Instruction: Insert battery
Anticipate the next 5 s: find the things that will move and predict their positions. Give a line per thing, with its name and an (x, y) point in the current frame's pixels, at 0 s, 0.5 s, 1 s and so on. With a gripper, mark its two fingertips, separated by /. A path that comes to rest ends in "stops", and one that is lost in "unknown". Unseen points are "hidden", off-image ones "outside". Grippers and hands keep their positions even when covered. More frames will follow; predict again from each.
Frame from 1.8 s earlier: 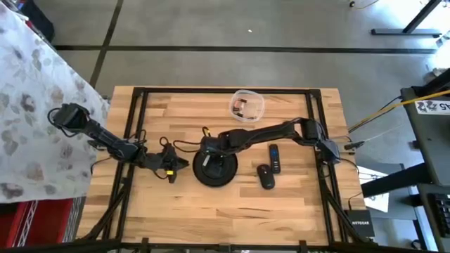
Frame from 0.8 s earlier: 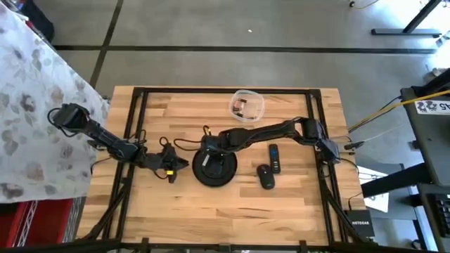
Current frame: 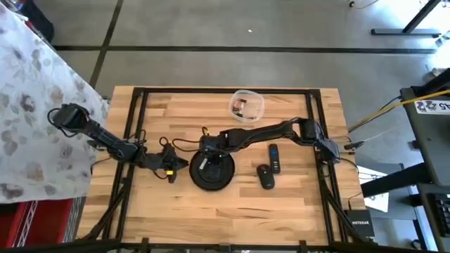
round black wall clock: (212, 169) (212, 169) (212, 169) (212, 169) (214, 170) (216, 171) (213, 169) (213, 169) (214, 166) (218, 160) (220, 154)
left gripper: (189, 164)/(189, 162) (191, 164)/(191, 162) (190, 164)/(190, 162) (190, 168)/(190, 165) (189, 180)/(189, 176) (186, 193)/(190, 187) (188, 190)/(194, 181) (193, 187)/(195, 179) (198, 184)/(198, 178) (202, 179)/(200, 175) (203, 169)/(203, 164)
right gripper: (210, 167)/(210, 170) (209, 166)/(209, 169) (209, 173)/(209, 176) (210, 176)/(210, 178) (210, 179)/(210, 181) (207, 180)/(208, 183) (202, 177)/(204, 181) (202, 175)/(203, 180) (201, 171)/(202, 176) (206, 163)/(207, 169) (220, 155)/(221, 162)

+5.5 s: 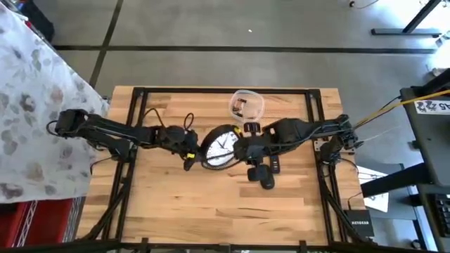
round black wall clock: (222, 147) (213, 149) (209, 156) (207, 159) (207, 155) (208, 144) (202, 148) (193, 150) (197, 150) (200, 150) (194, 140)
left gripper: (205, 159)/(205, 153) (199, 161)/(199, 154) (194, 166)/(195, 161) (193, 168)/(195, 164) (194, 167)/(196, 163) (197, 161)/(198, 156) (192, 162)/(194, 157) (180, 164)/(182, 158) (186, 165)/(188, 160) (191, 166)/(193, 161) (185, 156)/(187, 150)
right gripper: (235, 148)/(236, 155) (232, 157)/(233, 164) (221, 162)/(221, 168) (210, 166)/(211, 170) (205, 167)/(206, 171) (207, 166)/(208, 169) (206, 164)/(207, 168) stops

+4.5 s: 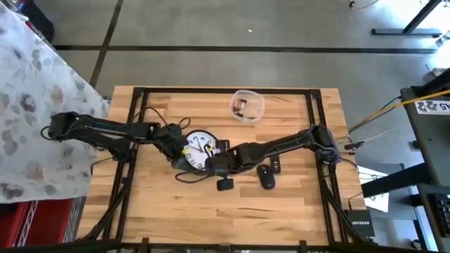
round black wall clock: (200, 150) (194, 140) (188, 132) (191, 135) (208, 147) (224, 184) (225, 184) (213, 164) (207, 153) stops
left gripper: (191, 166)/(193, 161) (185, 156)/(187, 150) (180, 149)/(181, 142) (189, 147)/(190, 134) (205, 149)/(206, 132) (199, 156)/(198, 141) (180, 168)/(181, 156) (179, 167)/(180, 155) (174, 166)/(173, 154) (158, 150)/(160, 138) (165, 150)/(166, 139)
right gripper: (206, 165)/(207, 168) (204, 165)/(205, 168) (203, 164)/(204, 167) (210, 156)/(211, 159) (223, 159)/(224, 161) (238, 175)/(239, 178) (241, 192)/(241, 195) (201, 180)/(202, 183) (217, 169)/(217, 172) (248, 161)/(248, 163) (267, 146)/(267, 148)

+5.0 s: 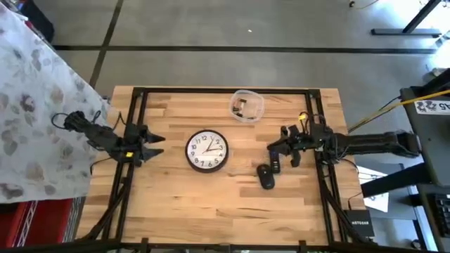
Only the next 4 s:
left gripper: (165, 150)/(166, 139) (172, 152)/(176, 141) (175, 148)/(176, 136) stops
right gripper: (267, 146)/(267, 148) (269, 145)/(269, 148) (270, 142)/(270, 144) (271, 142)/(271, 144) (278, 138)/(278, 140) (279, 138)/(279, 140) (279, 145)/(279, 147) (280, 150)/(280, 152) (280, 153)/(281, 155)

